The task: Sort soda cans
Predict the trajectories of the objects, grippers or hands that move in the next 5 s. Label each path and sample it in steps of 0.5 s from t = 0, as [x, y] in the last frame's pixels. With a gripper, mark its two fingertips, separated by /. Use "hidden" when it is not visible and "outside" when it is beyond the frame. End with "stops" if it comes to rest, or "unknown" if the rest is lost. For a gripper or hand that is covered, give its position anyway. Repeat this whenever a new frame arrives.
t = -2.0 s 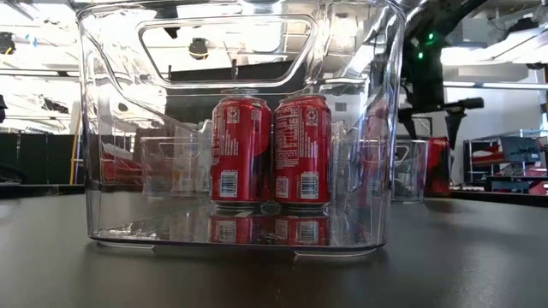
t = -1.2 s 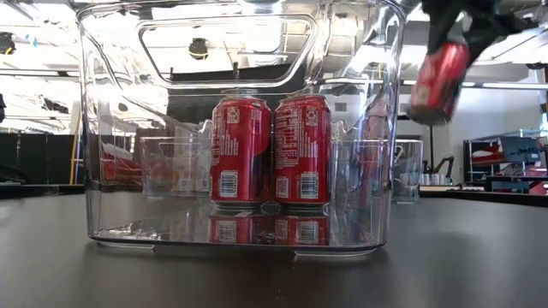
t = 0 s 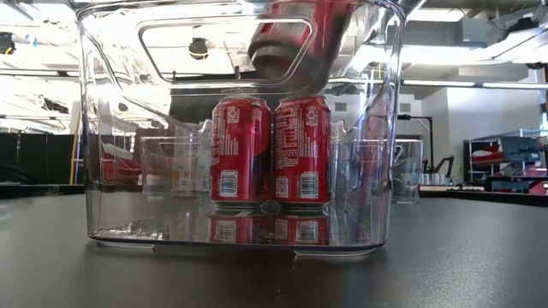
red Coca-Cola can: [298, 21] [315, 136] [314, 139] [314, 139] [313, 140] [307, 142] stops
robot's right gripper: outside/[333, 10] [314, 85]/[342, 107] [309, 97]/[336, 113] [302, 97]/[339, 117] [302, 91]/[344, 115] [291, 60]/[338, 94] outside/[294, 19] outside/[300, 22] outside/[301, 20] outside/[311, 22] outside

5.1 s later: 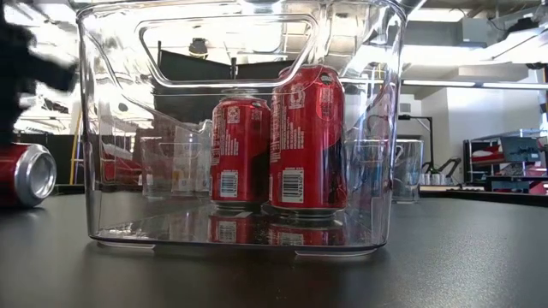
red Coca-Cola can: [14, 175] [22, 150] hidden hidden hidden hidden hidden hidden hidden hidden hidden
robot's left gripper: outside outside [109, 51]/[134, 7] [226, 6]/outside outside outside outside outside outside outside outside

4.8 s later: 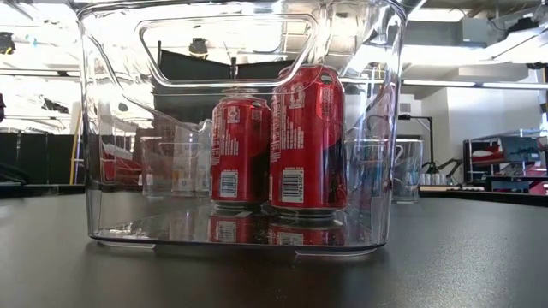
red Coca-Cola can: hidden hidden hidden hidden hidden hidden hidden [228, 50] [243, 108] [235, 121] [226, 139]
robot's left gripper: outside outside outside outside outside outside [188, 4]/outside outside [184, 13]/outside [184, 13]/outside [174, 21]/outside
robot's right gripper: outside outside outside outside outside outside outside outside/[267, 36] [245, 60]/[276, 94] [230, 60]/[271, 102] outside/[279, 44]

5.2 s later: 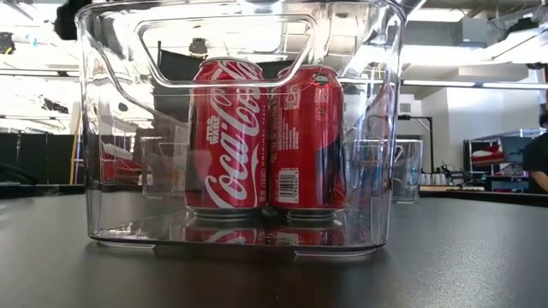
red Coca-Cola can: [307, 142] [307, 142] [307, 142] [307, 142] [307, 142] [315, 151] [312, 154] [306, 159] [302, 163] [300, 166] [299, 166]
red Coca-Cola can: [226, 139] [226, 139] [226, 139] [226, 139] [226, 139] [252, 148] [253, 152] [259, 158] [264, 162] stops
clear plastic bin: [241, 125] [241, 125] [241, 125] [241, 125] [238, 125] [275, 144] [274, 149] [282, 157] [281, 164] [277, 166] [276, 167]
robot's left gripper: [138, 50]/[155, 4] [53, 20]/outside outside outside [111, 123]/[79, 93] [168, 140]/[162, 123] [185, 156]/[188, 144] [204, 156]/[212, 144] [218, 169]/[231, 165] [226, 173]/[241, 170] [244, 168]/[259, 163]
robot's right gripper: outside/[303, 7] outside/[402, 9] outside outside [353, 48]/[395, 92] [336, 122]/[368, 144] [338, 151]/[361, 163] [357, 176]/[374, 178] [335, 176]/[350, 177] [327, 179]/[339, 179] [328, 179]/[338, 178]

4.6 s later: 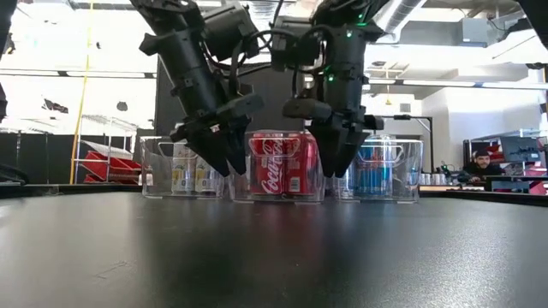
red Coca-Cola can: [267, 165] [267, 166] [266, 166] [269, 166] [277, 167] [272, 157] [272, 157] [277, 158] [277, 162] [275, 167] [275, 167]
clear plastic bin: [277, 167] [276, 168] [276, 169] [277, 169] [290, 170] [281, 154] [281, 153] [290, 155] [289, 162] [288, 169] [287, 169]
robot's left gripper: [228, 174]/[242, 171] [249, 165]/[264, 159] [261, 146]/[274, 139] [265, 147]/[279, 139] [284, 148]/[298, 139] [274, 121]/[289, 110] [272, 119]/[285, 108] [284, 121]/[298, 110] [283, 136]/[297, 127] [280, 146]/[298, 134] [281, 135]/[304, 111]
robot's right gripper: [327, 179]/[338, 178] [327, 174]/[337, 174] [319, 108]/[327, 114] [382, 107]/[390, 109] [421, 145]/[431, 147] [410, 164]/[420, 167] [407, 166]/[415, 169] [401, 168]/[409, 171] stops

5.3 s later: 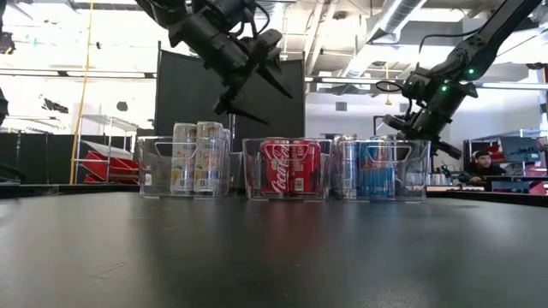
red Coca-Cola can: [305, 168] [298, 168] [289, 168] [284, 168] stops
red Coca-Cola can: [275, 167] [269, 167] [260, 167] [254, 167] stops
clear plastic bin: [287, 169] [280, 169] [271, 169] [265, 169] stops
clear plastic bin: [381, 171] [371, 171] [361, 171] [355, 170] stops
robot's left gripper: [271, 121]/[292, 96] [236, 118]/[259, 102] [210, 98]/[233, 84] [188, 102]/[213, 91] [216, 99]/[237, 84] [277, 98]/[293, 87] [301, 122]/[319, 115] [305, 137]/[323, 129] [309, 141]/[330, 135] [312, 141]/[327, 137] [318, 134]/[331, 130]
robot's right gripper: [396, 166]/[404, 170] [384, 170]/[392, 175] [371, 164]/[378, 169] [371, 160]/[378, 165] [371, 111]/[377, 118] [363, 53]/[366, 63] [374, 36]/[376, 46] [377, 38]/[379, 48] [378, 36]/[380, 47] [382, 39]/[384, 49] [385, 41]/[387, 51]

